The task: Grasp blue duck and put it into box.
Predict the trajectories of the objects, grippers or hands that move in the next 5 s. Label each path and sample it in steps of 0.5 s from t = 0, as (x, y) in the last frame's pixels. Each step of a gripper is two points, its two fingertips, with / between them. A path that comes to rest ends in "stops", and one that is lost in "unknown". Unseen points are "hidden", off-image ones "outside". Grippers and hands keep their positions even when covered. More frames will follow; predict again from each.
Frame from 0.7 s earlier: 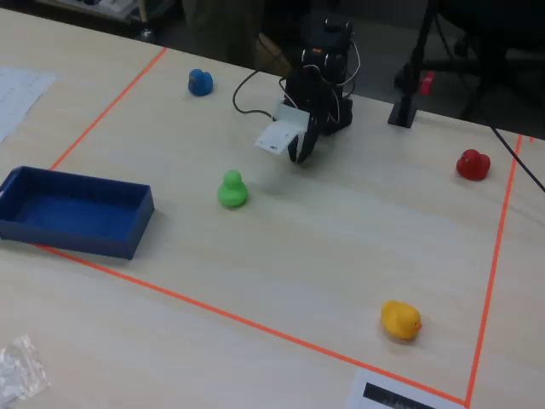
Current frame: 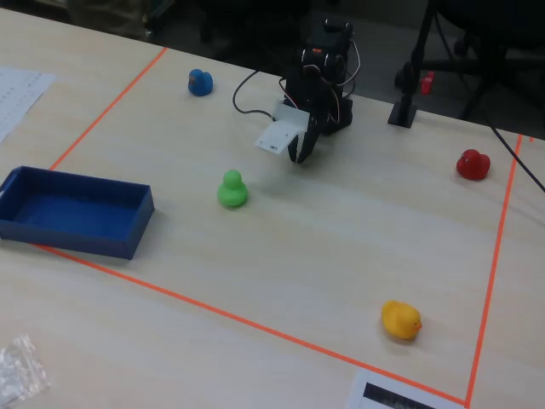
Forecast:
gripper: (296, 164)/(296, 164) (296, 164)/(296, 164) (296, 164)/(296, 164) (296, 164)/(296, 164) (296, 164)/(296, 164) (296, 165)/(303, 168) (205, 106)/(213, 118) (143, 38)/(134, 59) (166, 32)/(153, 52) (184, 54)/(171, 75) (193, 71)/(182, 93)

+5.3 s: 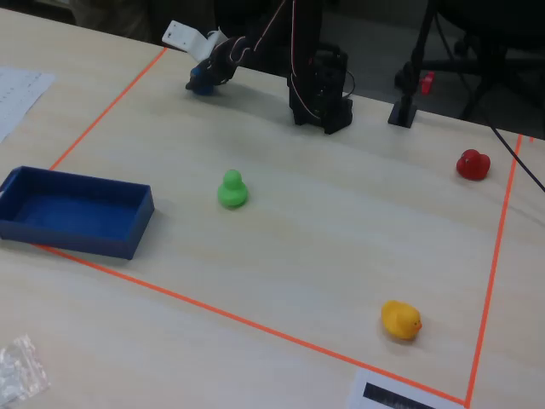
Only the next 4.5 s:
blue rubber duck: (202, 82) (171, 80) (146, 132) (104, 164) (80, 196) (83, 221) stops
gripper: (193, 75)/(188, 83) (147, 71)/(145, 73) (126, 144)/(125, 145) (72, 194)/(72, 196) (52, 193)/(57, 205) (75, 153)/(77, 157) (253, 164)/(253, 164) (282, 167)/(282, 167) (289, 161)/(289, 161) unknown

